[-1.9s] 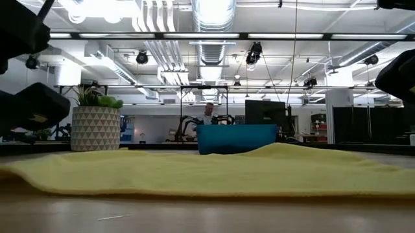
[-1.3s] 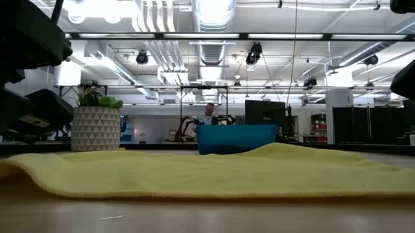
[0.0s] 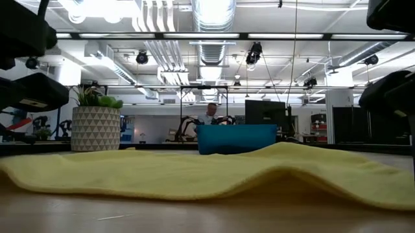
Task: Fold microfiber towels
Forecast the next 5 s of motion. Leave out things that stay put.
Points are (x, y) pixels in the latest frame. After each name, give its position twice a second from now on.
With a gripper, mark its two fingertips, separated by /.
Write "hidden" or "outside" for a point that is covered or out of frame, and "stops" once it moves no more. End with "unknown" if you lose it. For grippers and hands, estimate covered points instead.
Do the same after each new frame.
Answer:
yellow microfiber towel: (215, 172) (215, 172) (215, 157) (215, 141) (215, 135) (218, 138) (224, 146) (226, 150) (226, 147) (224, 152) (219, 156)
robot's left gripper: outside outside outside outside outside (26, 122)/(26, 122) (76, 122)/(76, 122) (105, 120)/(105, 120) (104, 129)/(104, 129) (118, 132)/(118, 132) (117, 138)/(115, 140)
robot's right gripper: outside outside outside outside outside outside (390, 111)/(390, 111) (351, 122)/(351, 122) (338, 121)/(338, 121) (319, 123)/(319, 123) (303, 114)/(305, 119)

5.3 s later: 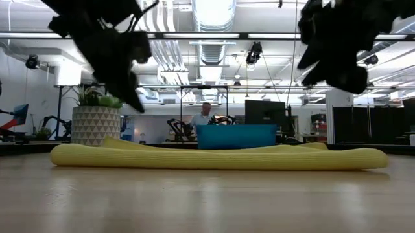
yellow microfiber towel: (219, 157) (219, 157) (209, 156) (200, 155) (200, 155) (196, 158) (177, 170) (182, 179) (222, 182) (230, 183) (230, 183)
robot's left gripper: (139, 115)/(137, 111) (234, 106)/(234, 106) (295, 158)/(295, 158) (273, 116)/(273, 116) (180, 72)/(180, 72) (102, 49)/(102, 49) (103, 55)/(103, 55) (105, 58)/(105, 58) (87, 58)/(87, 58) (33, 50)/(33, 50) (79, 47)/(79, 47)
robot's right gripper: (299, 75)/(302, 88) outside/(332, 10) outside outside (206, 63)/(211, 70) (126, 129)/(126, 129) (70, 170)/(71, 170) (245, 221)/(245, 221) outside outside outside/(333, 183)

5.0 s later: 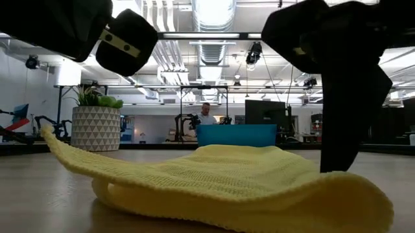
yellow microfiber towel: (230, 183) (230, 183) (224, 156) (218, 129) (206, 101) (234, 113) (244, 131) (240, 135) (238, 142) (243, 148) (246, 151)
robot's left gripper: (79, 47)/(79, 47) (96, 52)/(96, 52) (141, 66)/(141, 66) (209, 153)/(209, 153) (195, 179)/(195, 179) (200, 149)/(200, 149) (183, 160)/(183, 160) (178, 143)/(178, 143) (167, 118)/(167, 118) (175, 116)/(175, 116) (185, 101)/(185, 101)
robot's right gripper: outside/(333, 183) (373, 203)/(302, 163) outside (401, 213)/(401, 213) (291, 1)/(290, 1) (278, 49)/(278, 49) (261, 67)/(261, 67) (256, 94)/(256, 94) (244, 104)/(244, 104) (254, 125)/(254, 125) (252, 110)/(255, 111)

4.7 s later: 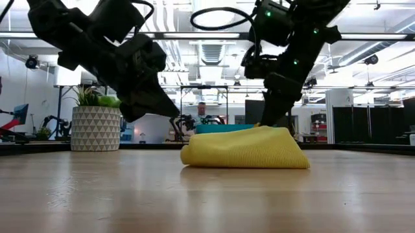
yellow microfiber towel: (246, 150) (246, 151) (247, 154) (248, 157) (248, 157) (247, 156) (245, 153) (243, 150) (243, 109) (237, 126) (242, 125)
robot's left gripper: (177, 114)/(177, 114) (193, 111)/(193, 111) (217, 144)/(217, 144) (214, 109)/(214, 109) (184, 102)/(183, 102) (211, 158)/(194, 168) (187, 190)/(178, 200) (177, 179)/(177, 179) (171, 70)/(171, 70) (174, 109)/(174, 109) (166, 96)/(166, 96)
robot's right gripper: (260, 131)/(260, 131) (252, 92)/(255, 97) (262, 141)/(262, 142) (267, 135)/(267, 135) (284, 114)/(284, 115) (297, 151)/(284, 150) (303, 190)/(294, 183) (302, 159)/(301, 159) (320, 67)/(320, 67) (298, 111)/(298, 111) (316, 85)/(315, 88)

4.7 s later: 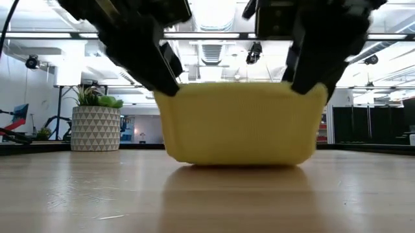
yellow microfiber towel: (240, 124) (243, 125) (245, 127) (248, 129) (251, 130) (248, 133) (240, 139) (237, 143) (237, 145) (238, 147) (249, 149)
blue bin: hidden hidden hidden hidden hidden hidden hidden (237, 139) (237, 139) (237, 139) (217, 139)
robot's left gripper: (173, 98)/(173, 98) (164, 98)/(164, 98) (171, 91)/(171, 91) (181, 93)/(181, 93) (202, 97)/(202, 97) (208, 102)/(208, 102) (208, 107)/(208, 107) (204, 132)/(204, 132) (203, 113)/(208, 112) (222, 139)/(222, 139) (221, 164)/(221, 164)
robot's right gripper: (304, 99)/(304, 99) (322, 59)/(315, 75) (264, 130)/(265, 133) (288, 150)/(288, 150) (309, 125)/(309, 125) (283, 66)/(283, 66) (268, 125)/(268, 125) (271, 142)/(271, 142) (267, 119)/(267, 119) (281, 53)/(281, 53) (313, 62)/(313, 62)

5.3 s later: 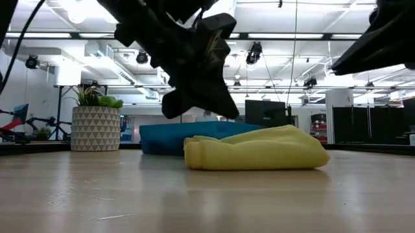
yellow microfiber towel: (256, 150) (256, 150) (261, 151) (257, 153) (253, 154) (249, 155) (247, 155) stops
robot's left gripper: (232, 122)/(232, 122) (218, 131)/(218, 131) (205, 156)/(205, 156) (181, 166)/(181, 166) (214, 128)/(214, 128) (231, 122)/(231, 122) (231, 133)/(231, 133) (229, 147)/(229, 147) (223, 169)/(223, 169) (220, 173)/(220, 173) (220, 174)/(220, 174)
robot's right gripper: (333, 71)/(333, 71) (294, 102)/(297, 110) (272, 131)/(294, 164) (292, 145)/(314, 165) (322, 136)/(344, 154) (311, 134)/(333, 154) (306, 134)/(328, 155) (305, 133)/(328, 154) (300, 126)/(322, 148) (281, 157)/(305, 181) (266, 141)/(298, 177)

